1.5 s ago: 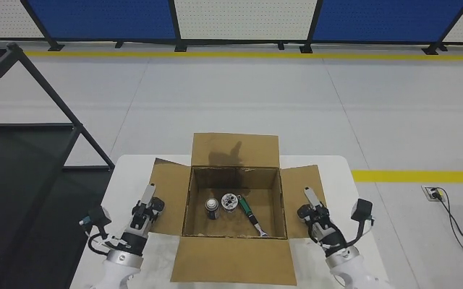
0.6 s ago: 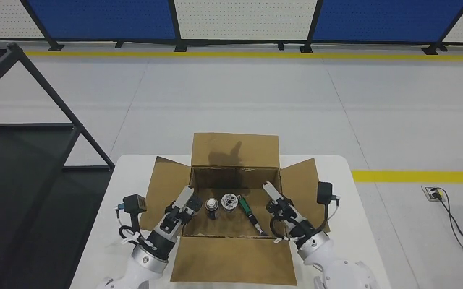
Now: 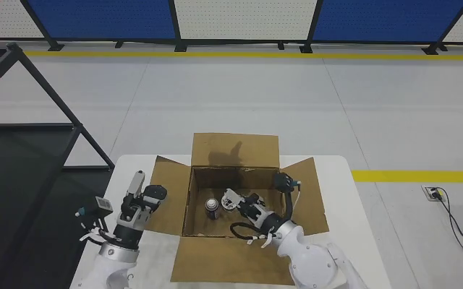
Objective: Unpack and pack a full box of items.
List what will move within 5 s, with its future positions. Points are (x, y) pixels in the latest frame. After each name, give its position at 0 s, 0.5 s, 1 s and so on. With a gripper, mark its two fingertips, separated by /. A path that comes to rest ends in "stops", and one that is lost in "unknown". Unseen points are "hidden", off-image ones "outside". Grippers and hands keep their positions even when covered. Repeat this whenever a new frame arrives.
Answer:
purple spray can: (212, 209) (212, 209) (212, 209) (212, 209) (212, 209) (211, 208) (210, 207) (213, 205) (221, 200) (222, 198) (243, 199)
robot's left gripper: (160, 188)/(139, 173) (97, 202)/(49, 192) (102, 208)/(47, 199) (114, 206)/(61, 194) (115, 207)/(62, 195) (116, 208)/(62, 196) (113, 208)/(59, 197) (114, 207)/(60, 196) (122, 205)/(71, 192) (122, 205)/(71, 191) (137, 209)/(92, 191)
robot's right gripper: (226, 191)/(250, 200) (204, 195)/(241, 194) (198, 210)/(234, 198) (199, 215)/(235, 199) (199, 220)/(231, 194) (198, 217)/(226, 192) (201, 212)/(216, 199) (204, 204)/(212, 197) (214, 198)/(224, 192) (215, 199)/(225, 192) (230, 194)/(242, 187)

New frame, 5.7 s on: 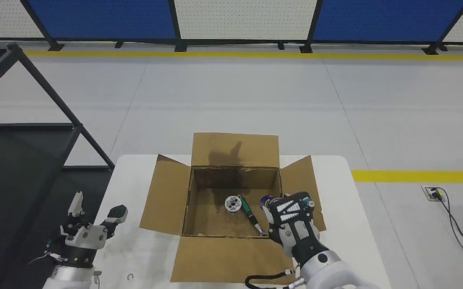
purple spray can: (272, 204) (305, 191) (350, 202) (364, 218) (349, 222) (350, 225) stops
robot's left gripper: (124, 208)/(76, 193) (138, 215)/(94, 196) (143, 215)/(102, 196) (144, 216)/(102, 197) (135, 217)/(89, 199) (135, 216)/(88, 197) stops
robot's right gripper: (266, 205)/(280, 200) (299, 192)/(314, 189) (362, 199)/(377, 200) (364, 213)/(379, 214) (345, 217)/(358, 218) (347, 219)/(359, 221) (350, 223)/(362, 225) (345, 223)/(365, 228) (348, 207)/(396, 217) (357, 197)/(416, 203) (335, 196)/(390, 192)

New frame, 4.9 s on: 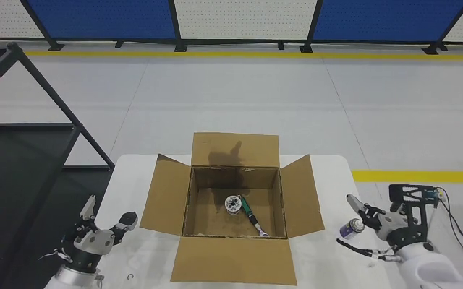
silver metal cylinder with holes: (233, 205) (233, 205) (233, 205) (233, 205) (233, 205) (233, 205) (233, 205) (233, 205) (231, 202) (229, 194) (231, 194)
robot's left gripper: (136, 216)/(90, 196) (132, 219)/(87, 199) (138, 222)/(95, 200) (138, 222)/(95, 201) (108, 221)/(52, 208) (104, 223)/(47, 211) (115, 228)/(63, 212) stops
robot's right gripper: (346, 197)/(401, 200) (279, 196)/(328, 172) (260, 191)/(309, 165) (256, 194)/(303, 167) (221, 208)/(258, 175) (219, 203)/(256, 179) (217, 212)/(251, 188) (217, 211)/(251, 192) (225, 208)/(240, 199) (222, 197)/(235, 188) (226, 198)/(241, 187)

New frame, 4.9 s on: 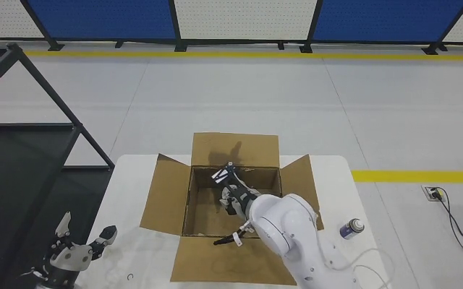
silver metal cylinder with holes: (231, 194) (234, 194) (288, 179) (342, 190) (351, 213) (330, 231) (326, 237) (325, 234) stops
robot's right gripper: (224, 200)/(238, 188) (226, 200)/(241, 188) (262, 175)/(282, 167) (341, 185)/(363, 184) (345, 227)/(365, 226) (320, 237)/(338, 236) (318, 237)/(336, 237) (317, 233)/(335, 233) (311, 231)/(346, 233) (329, 207)/(380, 213) (322, 190)/(378, 192)

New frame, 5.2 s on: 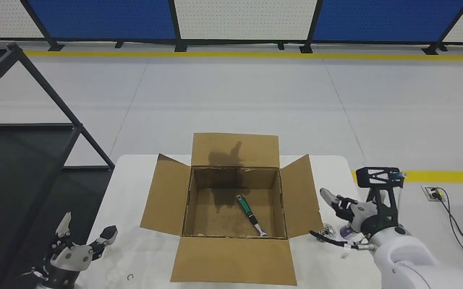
robot's right gripper: (319, 191)/(375, 191) (258, 188)/(310, 164) (230, 187)/(275, 172) (231, 190)/(274, 174) (228, 211)/(265, 192) (231, 215)/(266, 197) (235, 220)/(267, 203) (248, 220)/(261, 213) (248, 223)/(260, 216) (254, 221)/(255, 221) (253, 209)/(255, 208)

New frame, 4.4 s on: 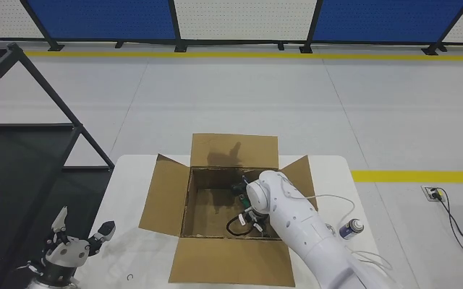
green-handled ratchet wrench: (253, 217) (254, 211) (255, 204) (262, 204) (266, 191) (280, 182) (336, 210) (363, 231) (367, 243) (362, 251) (361, 252)
robot's right gripper: (253, 222)/(256, 220) (253, 211)/(255, 210) (253, 204)/(254, 204) (258, 200)/(260, 199) (249, 190)/(251, 190) (276, 178)/(277, 178) (339, 200)/(341, 200) (362, 237)/(363, 237) (364, 241)/(365, 242) (359, 251)/(361, 252) (360, 252)/(361, 253)

